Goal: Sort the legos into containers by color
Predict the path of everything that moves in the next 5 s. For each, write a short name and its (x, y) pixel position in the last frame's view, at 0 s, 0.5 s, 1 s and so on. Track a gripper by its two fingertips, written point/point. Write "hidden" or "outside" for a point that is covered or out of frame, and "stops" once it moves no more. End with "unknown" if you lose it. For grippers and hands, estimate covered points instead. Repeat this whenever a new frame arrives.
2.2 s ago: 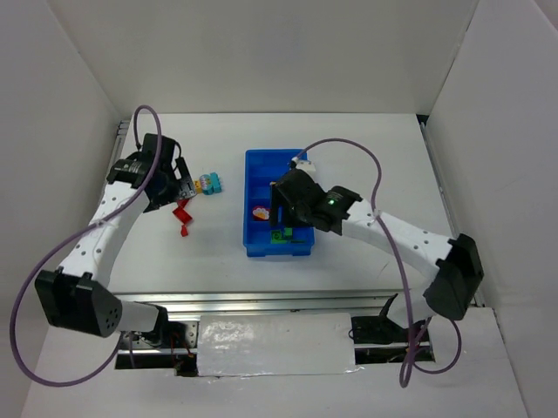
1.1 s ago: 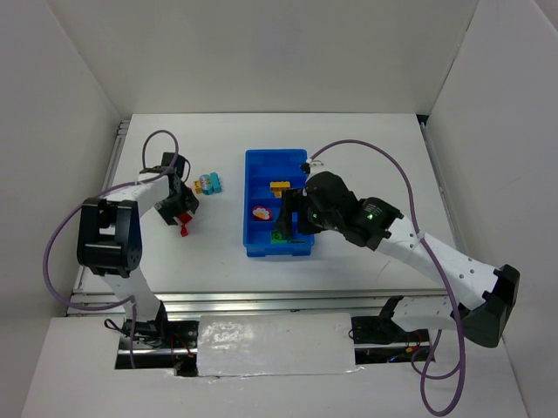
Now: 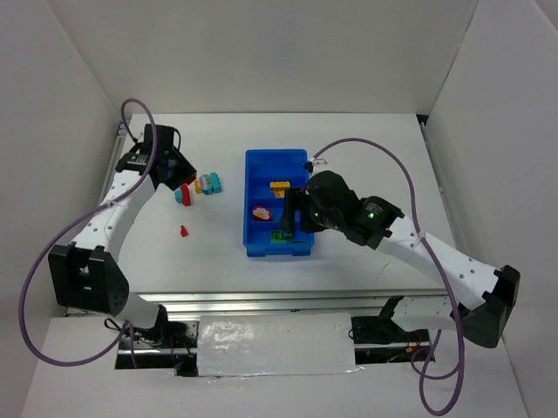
red rectangular brick: (189, 178) (246, 179) (279, 200) (281, 207) (284, 214) stops
tiny red lego piece: (184, 231) (184, 231) (184, 231) (184, 231) (184, 231) (184, 231) (184, 231) (184, 231) (193, 224) (253, 179) hidden
robot's left gripper: (185, 181)/(194, 173) (252, 175)/(262, 171) (272, 202)/(282, 199) (265, 208)/(285, 203) (220, 189)/(248, 176) (163, 239)/(186, 224) (172, 238)/(192, 225) (176, 238)/(188, 231) (183, 228)/(187, 225) (258, 188)/(263, 187) (277, 204)/(282, 204)
robot's right gripper: (281, 222)/(306, 219) (321, 192)/(346, 199) (330, 196)/(356, 203) (330, 198)/(355, 203) (324, 203)/(349, 207) (309, 210)/(333, 212) (309, 209)/(332, 210) (310, 209)/(333, 210) (310, 208)/(334, 209) (321, 195)/(347, 199) (335, 198)/(362, 202)

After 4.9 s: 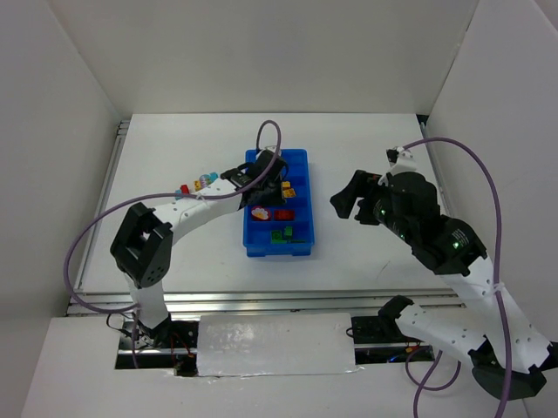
long red brick: (186, 195) (186, 195) (186, 195) (186, 195) (185, 197) (180, 201) (194, 203) (237, 202) (266, 210) (275, 219) (280, 235)
small teal brick: (179, 196) (179, 196) (179, 196) (179, 196) (179, 196) hidden hidden (246, 200) (254, 208) (264, 215) (270, 232)
robot's left gripper: (278, 202)/(282, 201) (266, 205)/(290, 203) (184, 181)/(209, 168) (162, 200)/(184, 189) (167, 200)/(188, 190) (174, 205)/(182, 201) (173, 196)/(183, 191) (238, 193)/(244, 197) (265, 226)/(265, 233) (274, 230)/(274, 236) (271, 215)/(274, 232)
robot's right gripper: (333, 197)/(359, 201) (335, 199)/(362, 203) (331, 202)/(357, 204) (327, 203)/(352, 205) (326, 204)/(352, 206) (323, 205)/(349, 206) (317, 205)/(342, 206) (286, 199)/(299, 195) (276, 210)/(282, 200) (272, 214)/(274, 208) (278, 224)/(279, 217)

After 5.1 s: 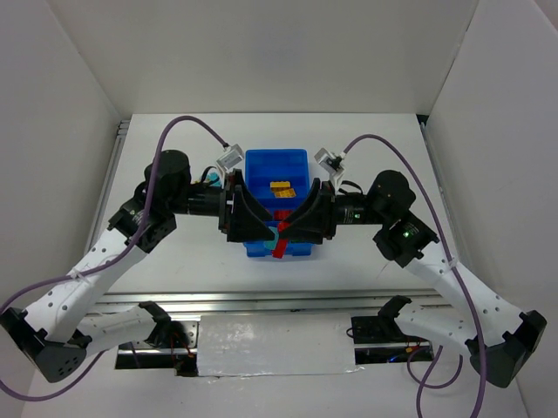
long red brick: (282, 240) (282, 239) (282, 236) (302, 236) (316, 226) (304, 211) (294, 207) (284, 207) stops
small teal brick: (271, 238) (272, 233) (273, 229) (257, 189) (251, 176) (246, 164) (241, 163) (235, 161) (256, 158) (265, 161) (263, 172)
robot's left gripper: (272, 219)/(275, 235) (274, 226)/(275, 240) (275, 227)/(276, 234) (258, 183)/(263, 188) (247, 171)/(256, 173) (239, 161)/(249, 161) (232, 162)/(243, 162) (226, 157)/(236, 157) (253, 155)/(262, 154) (260, 158)/(272, 156) (247, 151)/(270, 147)
robot's right gripper: (279, 232)/(278, 225) (279, 231)/(278, 224) (280, 228)/(281, 221) (303, 226)/(309, 222) (316, 216)/(324, 216) (303, 201)/(313, 204) (290, 191)/(299, 194) (283, 188)/(298, 192) (303, 172)/(321, 178) (337, 188)/(356, 197) (337, 191)/(357, 199)

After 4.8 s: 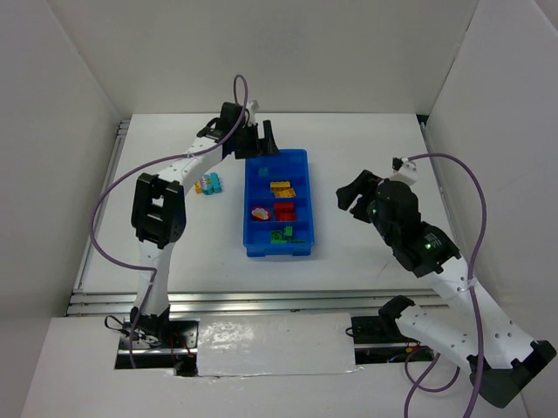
long teal brick: (215, 182) (215, 182) (215, 182) (216, 182) (216, 181) (219, 179) (237, 163) (261, 166) (261, 168) (268, 167) (290, 165)
rounded teal printed brick: (206, 184) (206, 184) (206, 184) (207, 183) (208, 183) (209, 180) (226, 167) (250, 172) (251, 174) (257, 172) (277, 170)
small yellow brick: (198, 186) (198, 186) (198, 186) (198, 185) (199, 184) (200, 181) (217, 169) (241, 176) (241, 178) (246, 176) (265, 175)
robot's left gripper: (256, 156)/(278, 153) (192, 150)/(217, 140) (191, 181)/(215, 174) (193, 184)/(217, 178) (196, 183)/(218, 178) (198, 181)/(220, 175) (213, 166)/(235, 156) (240, 175)/(261, 162) (242, 177)/(264, 163) (243, 176)/(266, 163) (261, 161)/(274, 168)
robot's right gripper: (339, 190)/(359, 198) (329, 193)/(349, 200) (323, 195)/(343, 201) (323, 195)/(343, 201) (321, 197)/(341, 202) (314, 199)/(334, 203) (274, 191)/(289, 195) (251, 180)/(265, 183) (255, 176)/(263, 178) (257, 181)/(263, 182) (284, 176)/(288, 176)

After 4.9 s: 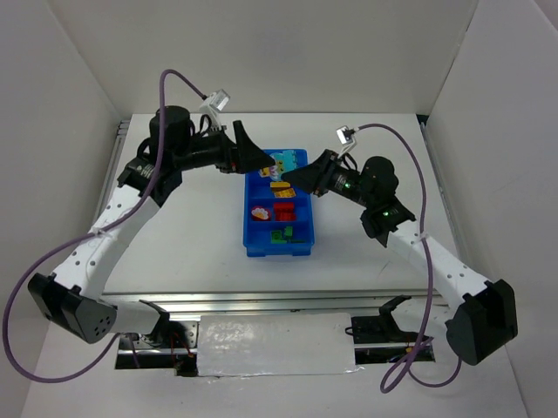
long teal brick: (290, 162) (289, 173) (297, 188) (299, 194) (305, 190) (299, 168) (295, 152) hidden hidden hidden hidden
rounded teal printed brick: (277, 167) (277, 179) (283, 192) (285, 197) (274, 183) (244, 174) (226, 171) (234, 174) (242, 177) (249, 179) (251, 180)
small yellow brick: (265, 172) (265, 187) (271, 200) (272, 203) (261, 191) (234, 183) (217, 181) (224, 184) (231, 186) (238, 188) (241, 188)
robot's left gripper: (257, 159)/(274, 161) (269, 172)/(275, 183) (282, 185)/(284, 190) (282, 191)/(284, 197) (271, 178)/(274, 183) (238, 168)/(246, 170) (212, 174)/(223, 174) (214, 177)/(225, 178) (227, 178)/(236, 180) (245, 174)/(250, 178) (248, 176)/(251, 180)
robot's right gripper: (282, 175)/(286, 175) (285, 189)/(286, 186) (286, 195)/(286, 187) (295, 183)/(295, 179) (304, 179)/(305, 175) (306, 150)/(313, 153) (293, 140)/(302, 144) (286, 149)/(299, 153) (263, 151)/(281, 156) (268, 176)/(261, 177) (259, 190)/(251, 190)

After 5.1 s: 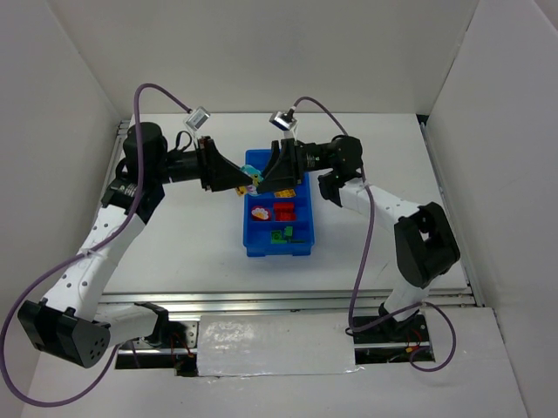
rounded teal printed brick: (251, 180) (254, 175) (256, 170) (271, 160) (284, 155) (289, 157) (286, 165) stops
small yellow brick: (242, 188) (243, 181) (244, 174) (244, 173) (239, 177) (232, 181) (233, 183) (258, 184) (265, 191) stops
robot's left gripper: (249, 176)/(252, 179) (245, 173)/(253, 181) (245, 175)/(251, 181) (246, 176)/(250, 179) (238, 176)/(244, 179) (230, 182)/(236, 186) (229, 185)/(236, 188) (250, 187)/(258, 188) (258, 194)/(269, 195) (257, 184)/(275, 185) (188, 144)/(220, 140)
robot's right gripper: (256, 190)/(251, 188) (252, 185)/(249, 182) (261, 178)/(258, 174) (262, 179)/(260, 175) (281, 142)/(287, 144) (290, 162)/(299, 165) (282, 157)/(304, 164) (306, 143)/(333, 154) (323, 167)/(350, 177) (323, 170)/(350, 180) (346, 164)/(377, 172)

